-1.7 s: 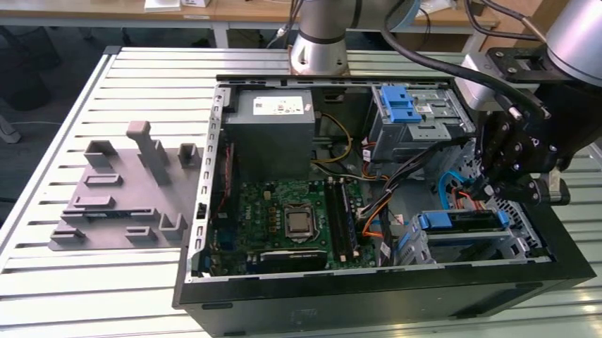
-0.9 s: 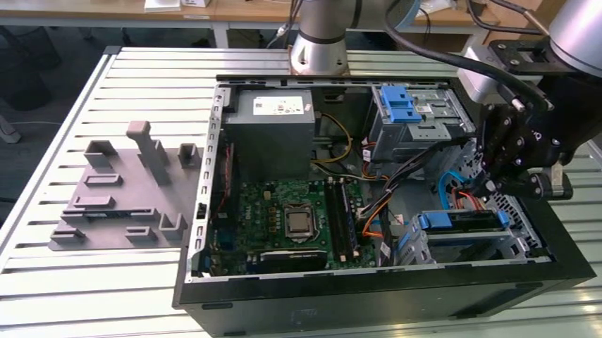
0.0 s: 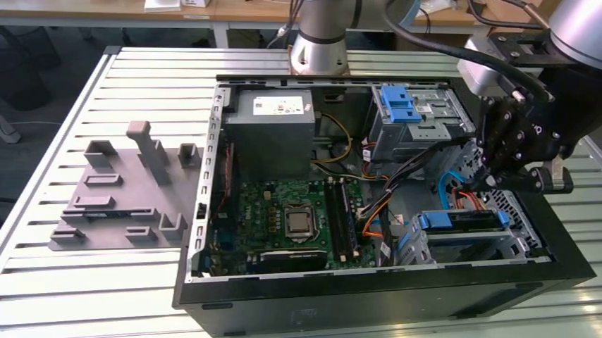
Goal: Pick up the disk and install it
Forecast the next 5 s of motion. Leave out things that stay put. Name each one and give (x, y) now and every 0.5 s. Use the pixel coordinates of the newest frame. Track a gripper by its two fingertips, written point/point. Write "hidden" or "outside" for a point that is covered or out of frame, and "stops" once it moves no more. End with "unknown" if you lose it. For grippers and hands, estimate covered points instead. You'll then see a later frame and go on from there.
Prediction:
gripper: (480, 186)/(481, 186) (479, 183)/(479, 184) (477, 180)/(477, 181) (475, 176)/(478, 182) (472, 174)/(477, 184) (470, 174)/(475, 184) (468, 176)/(474, 186) (467, 180)/(473, 190) (468, 184)/(470, 189) stops

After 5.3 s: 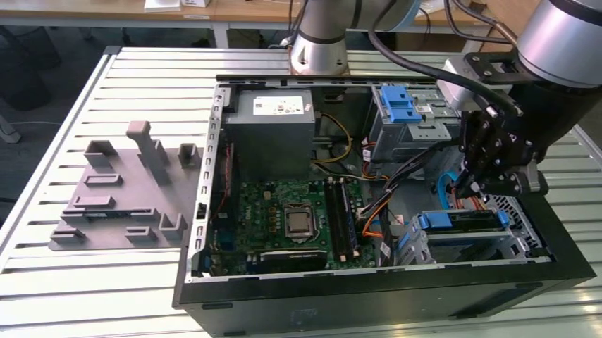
gripper: (464, 188)/(467, 193) (466, 194)/(468, 199) (467, 198)/(469, 203) (467, 202)/(469, 207) (467, 204)/(470, 209) (468, 206)/(470, 211) (468, 207)/(470, 212) (468, 208)/(470, 213) stops

